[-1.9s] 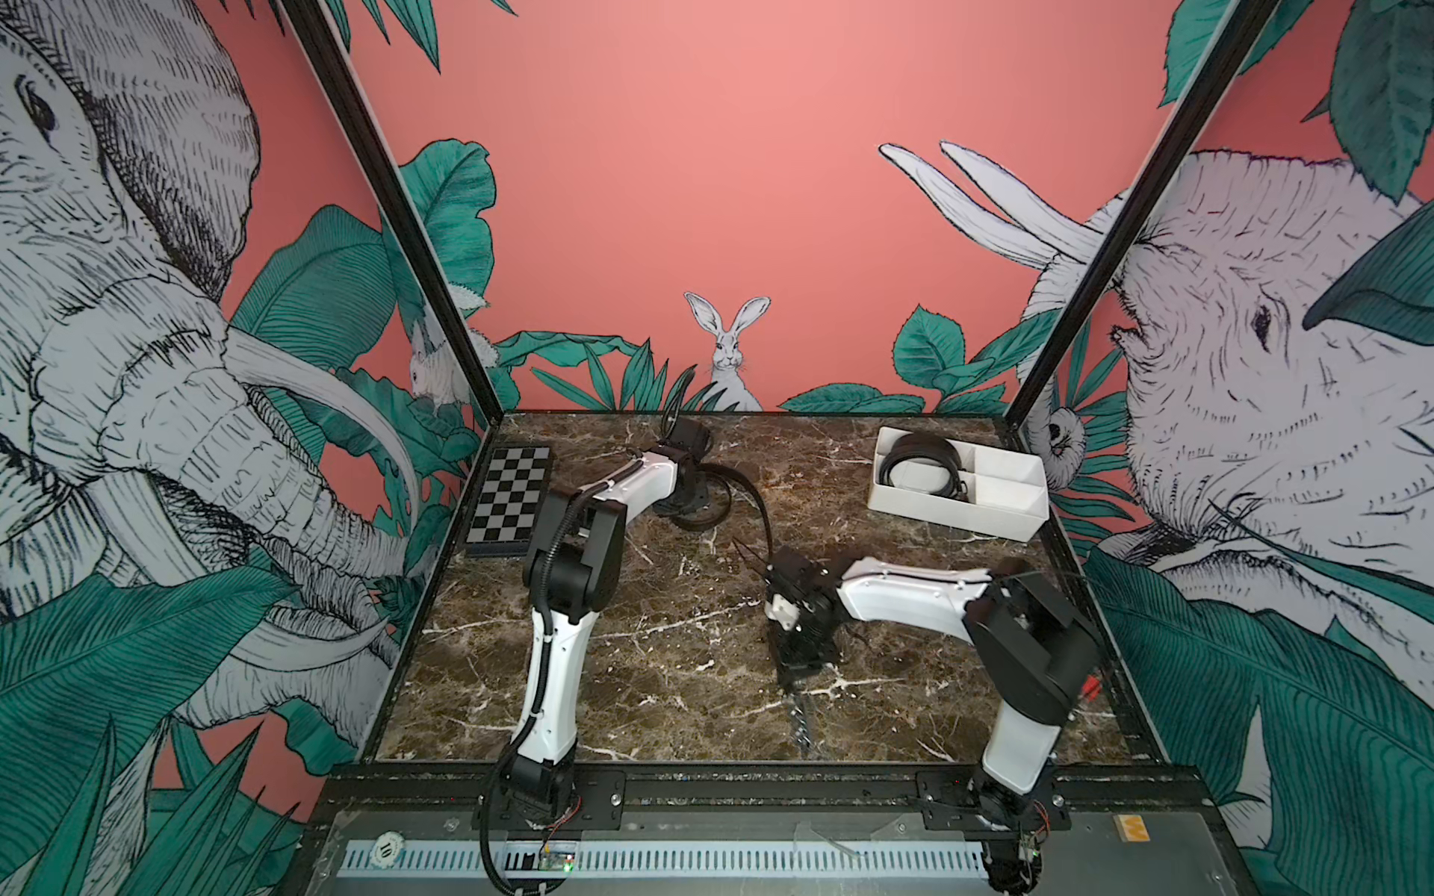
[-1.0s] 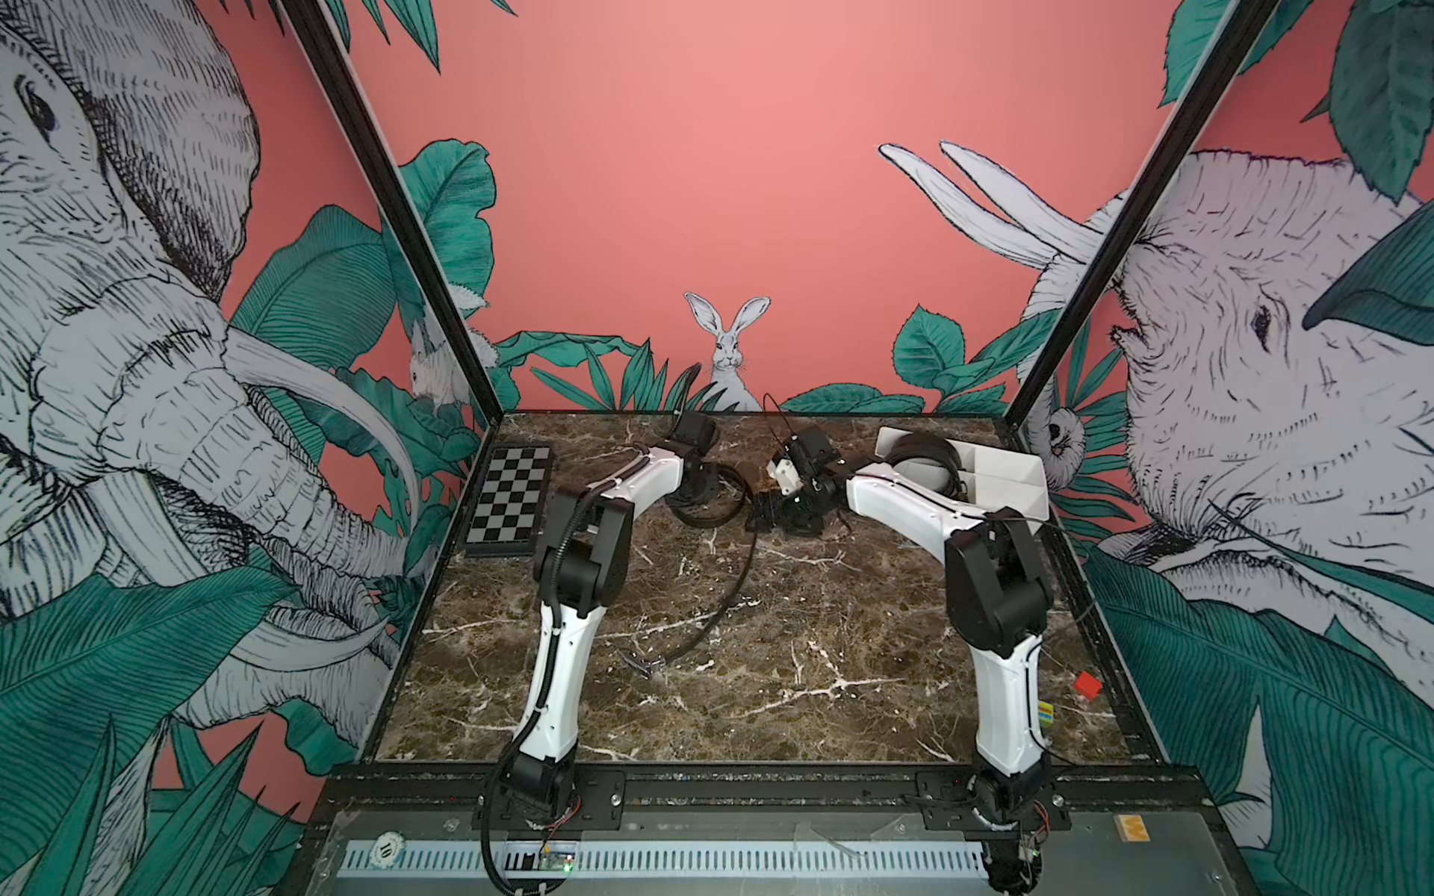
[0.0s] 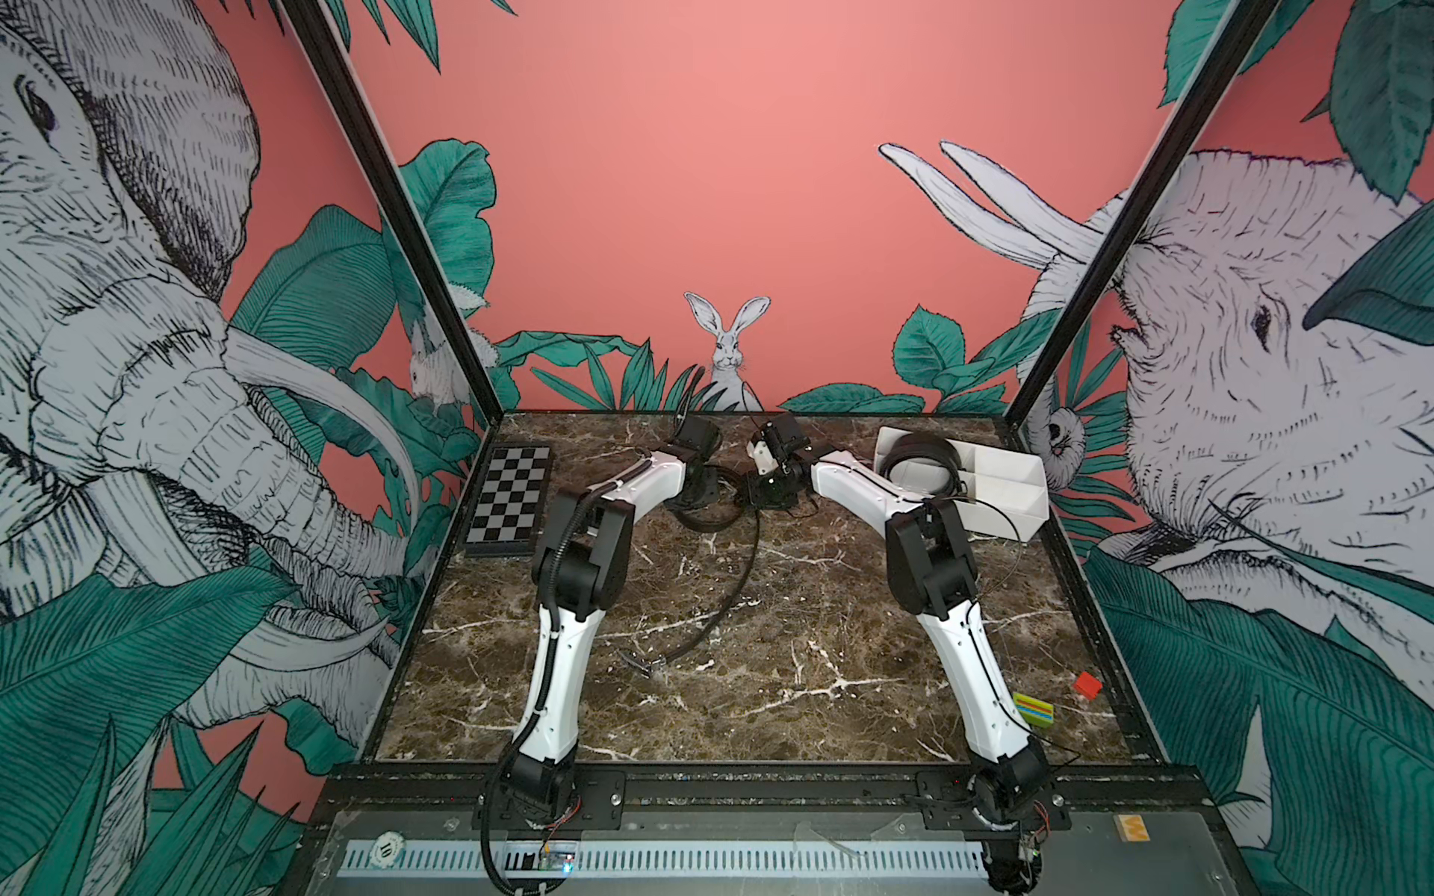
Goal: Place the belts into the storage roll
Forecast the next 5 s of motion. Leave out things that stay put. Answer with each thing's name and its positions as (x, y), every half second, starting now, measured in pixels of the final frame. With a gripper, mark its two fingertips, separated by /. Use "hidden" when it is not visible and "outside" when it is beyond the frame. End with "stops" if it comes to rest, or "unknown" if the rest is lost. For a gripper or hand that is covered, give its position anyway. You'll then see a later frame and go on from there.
dark leather belt with buckle: (708, 547) (729, 579) (741, 595) (743, 598) (744, 600) (746, 597) (765, 585) (781, 578) (794, 578) (808, 587) (818, 594)
left gripper: (686, 506)/(701, 506) (710, 532)/(726, 529) (736, 551)/(743, 537) (765, 608)/(774, 588) (768, 665)/(784, 650) (740, 655)/(755, 644) (726, 630)/(741, 620) (728, 611)/(743, 603) stops
right gripper: (755, 495)/(766, 506) (783, 529)/(795, 535) (799, 549)/(812, 552) (809, 556)/(823, 557) (816, 558)/(829, 558) (825, 560)/(838, 561) (841, 563)/(855, 565) (856, 566)/(870, 568) (863, 574)/(876, 576) (865, 585)/(878, 586) (867, 589)/(881, 589)

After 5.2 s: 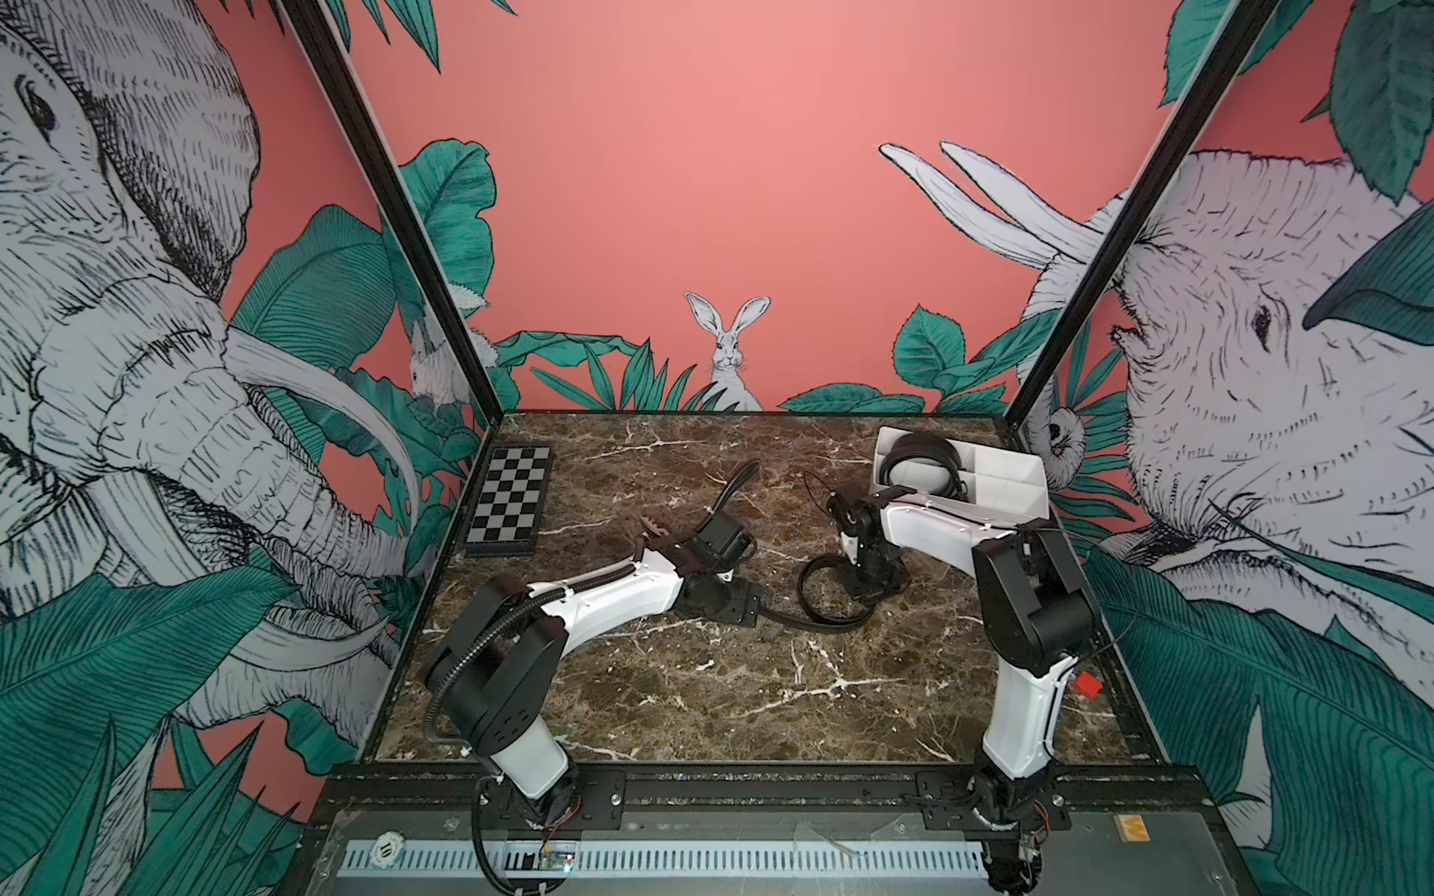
dark leather belt with buckle: (818, 594) (806, 593) (794, 592) (787, 591) (785, 591) (783, 590) (768, 612) (756, 628) (754, 628) (751, 625) (745, 612)
left gripper: (748, 618)/(751, 598) (718, 601)/(724, 585) (687, 583)/(698, 572) (672, 572)/(685, 563) (667, 567)/(681, 558) (700, 534)/(715, 529) (716, 529)/(726, 519) (701, 588)/(703, 564) (704, 646)/(707, 627) (692, 638)/(706, 632) (683, 610)/(698, 606)
right gripper: (867, 589)/(881, 589) (858, 593)/(872, 593) (848, 597)/(864, 597) (845, 599)/(860, 599) (845, 600)/(860, 600) (830, 612)/(846, 612) (810, 633)/(826, 632) (799, 639)/(815, 637) (794, 642)/(809, 640) (789, 645)/(804, 643) (774, 641)/(789, 639)

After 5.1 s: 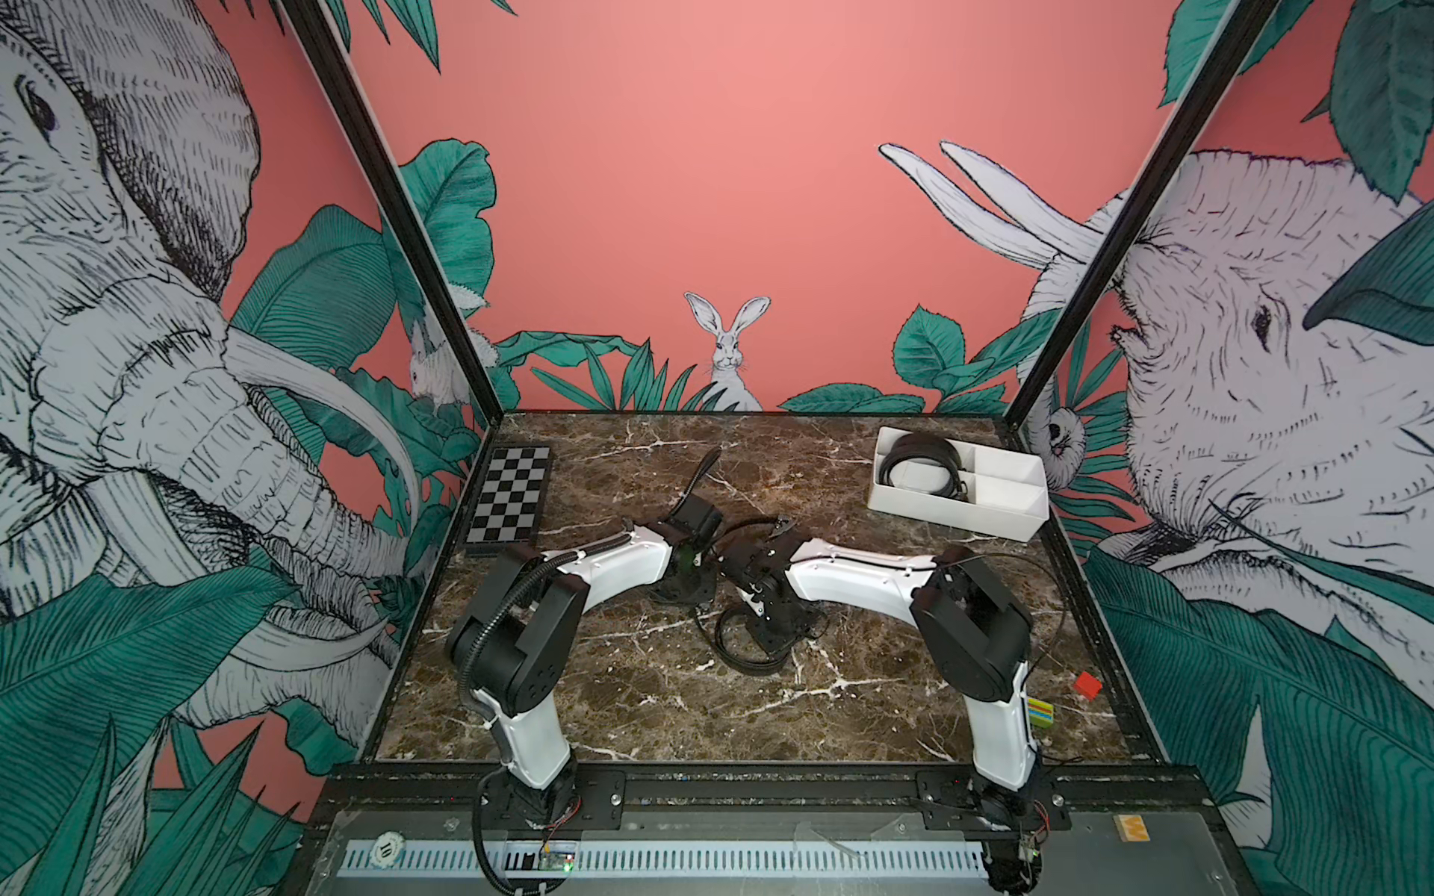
left gripper: (681, 605)/(697, 600) (691, 624)/(701, 615) (723, 651)/(718, 632) (728, 678)/(726, 661) (714, 686)/(724, 672) (704, 682)/(718, 676) (703, 671)/(719, 669) (698, 671)/(714, 668) (695, 668)/(710, 666) (695, 657)/(711, 657) (697, 648)/(713, 650)
right gripper: (771, 641)/(786, 638) (768, 643)/(784, 641) (768, 643)/(784, 641) (768, 643)/(784, 641) (769, 643)/(785, 641) (774, 642)/(789, 642) (768, 615)/(783, 620) (748, 579)/(763, 585) (740, 552)/(754, 559) (774, 559)/(787, 564) (789, 566)/(803, 570)

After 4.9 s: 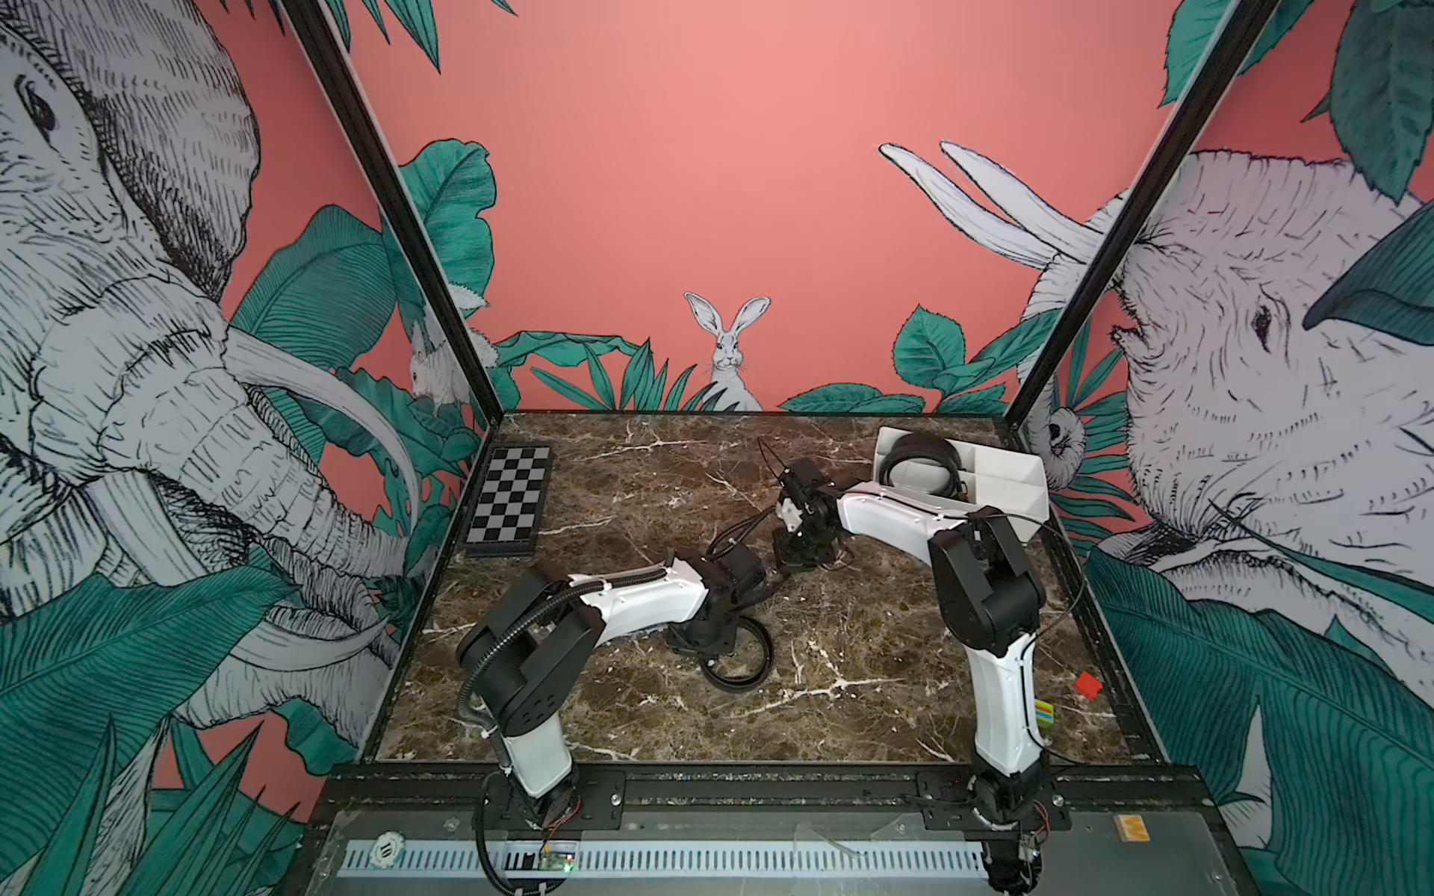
dark leather belt with buckle: (742, 629) (745, 627) (748, 626) (752, 625) (758, 625) (764, 625) (772, 622) (792, 602) (798, 577) (797, 571) (781, 579)
left gripper: (697, 650)/(713, 652) (697, 642)/(713, 644) (698, 640)/(714, 642) (699, 638)/(715, 641) (699, 636)/(715, 639) (699, 632)/(715, 636) (701, 626)/(717, 629) (707, 612)/(723, 613) (716, 578)/(731, 578) (719, 562)/(735, 562) (714, 564)/(730, 564)
right gripper: (786, 564)/(800, 569) (800, 570)/(813, 574) (812, 573)/(826, 578) (825, 577)/(838, 582) (834, 586)/(847, 591) (842, 594)/(854, 600) (828, 606)/(839, 614) (803, 575)/(812, 588) (819, 584)/(831, 594) (832, 606)/(847, 612) (812, 632)/(828, 638)

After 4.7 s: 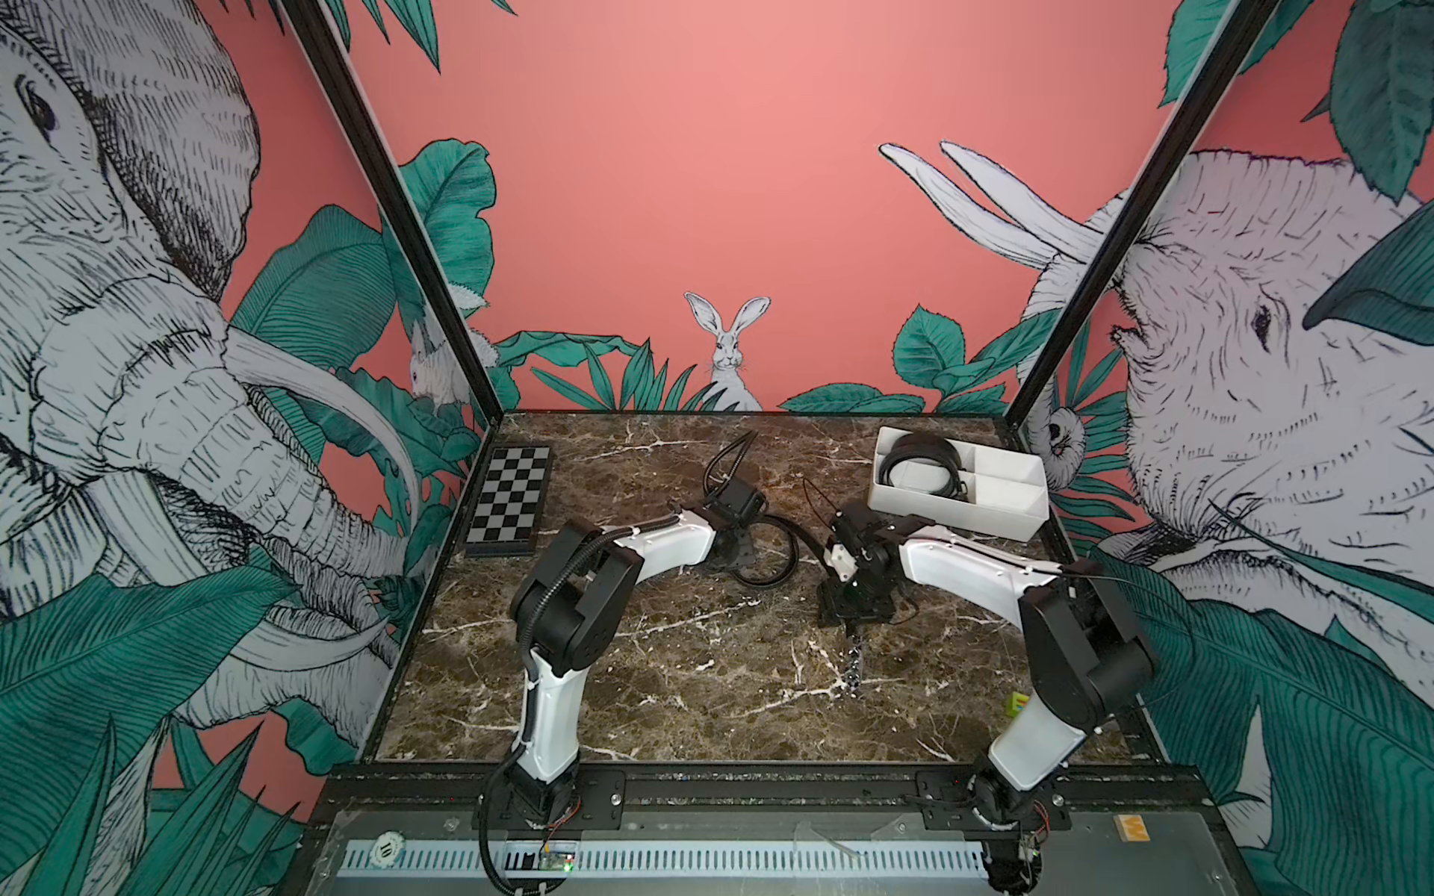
dark leather belt with buckle: (795, 573) (771, 582) (760, 589) (755, 589) (753, 595) stops
left gripper: (719, 562)/(735, 562) (710, 564)/(726, 564) (704, 571)/(719, 573) (701, 571)/(717, 573) (699, 573)/(715, 575) (697, 573)/(713, 576) (702, 584)/(718, 586) (706, 584)/(722, 586) stops
right gripper: (834, 616)/(849, 620) (798, 643)/(813, 650) (804, 544)/(811, 562) (789, 564)/(802, 576) (779, 572)/(793, 583) (772, 577)/(786, 585) (774, 578)/(788, 583) (776, 572)/(790, 577) (780, 566)/(794, 570) (793, 564)/(806, 569) (802, 573)/(814, 579)

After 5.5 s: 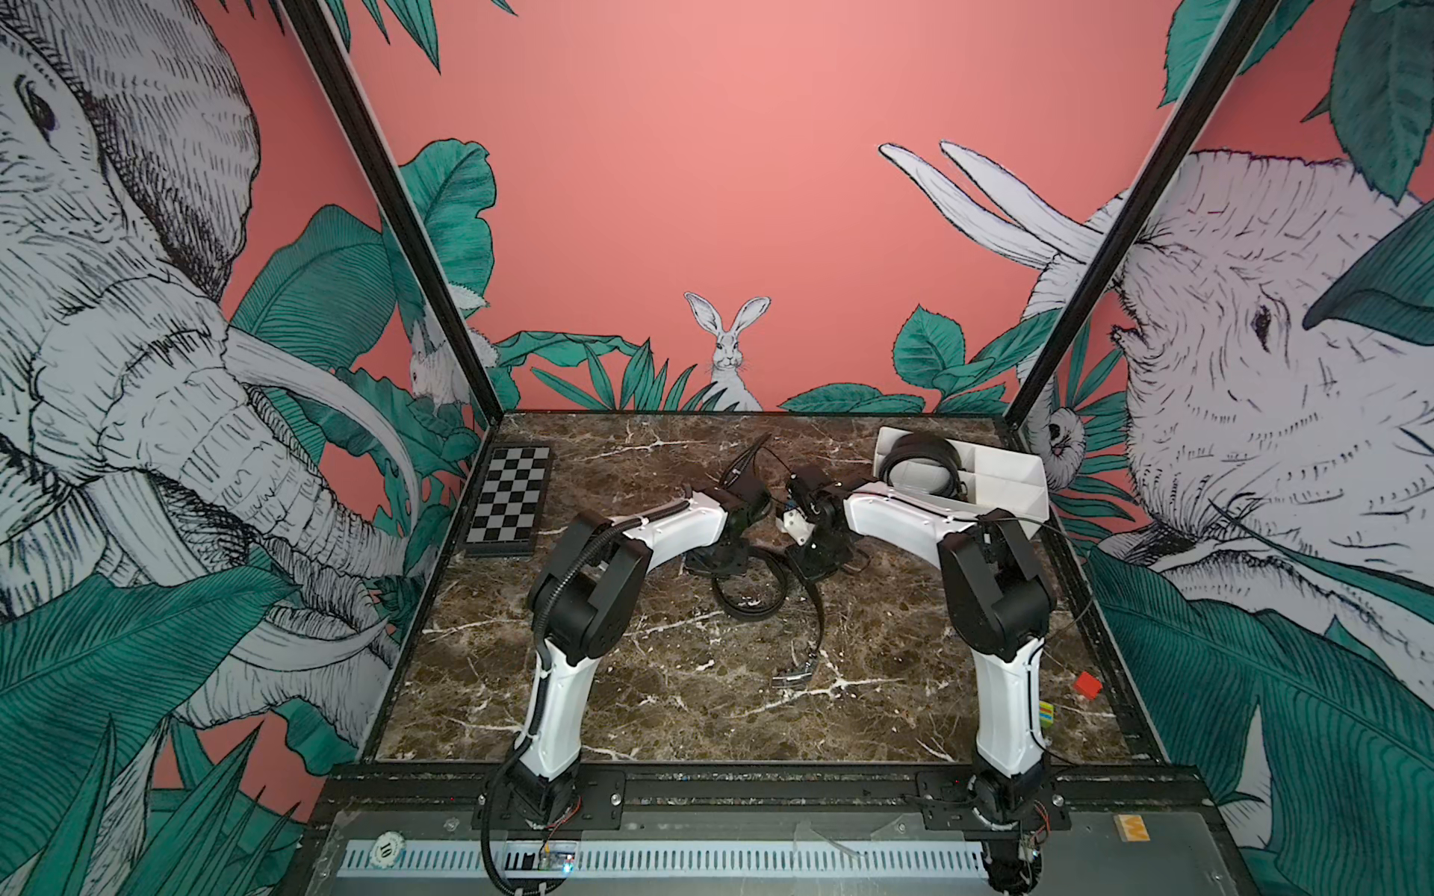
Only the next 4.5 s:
dark leather belt with buckle: (766, 596) (771, 596) (778, 592) (784, 591) (782, 600) (761, 594) (739, 588) (735, 587) (738, 596) (739, 600)
right gripper: (802, 571)/(816, 576) (811, 571)/(825, 576) (825, 569)/(838, 574) (834, 572)/(848, 579) (827, 598)/(840, 607) (805, 569)/(816, 583) (784, 539)/(791, 558) (783, 558)/(795, 568) (778, 569)/(792, 574) (775, 571)/(789, 576)

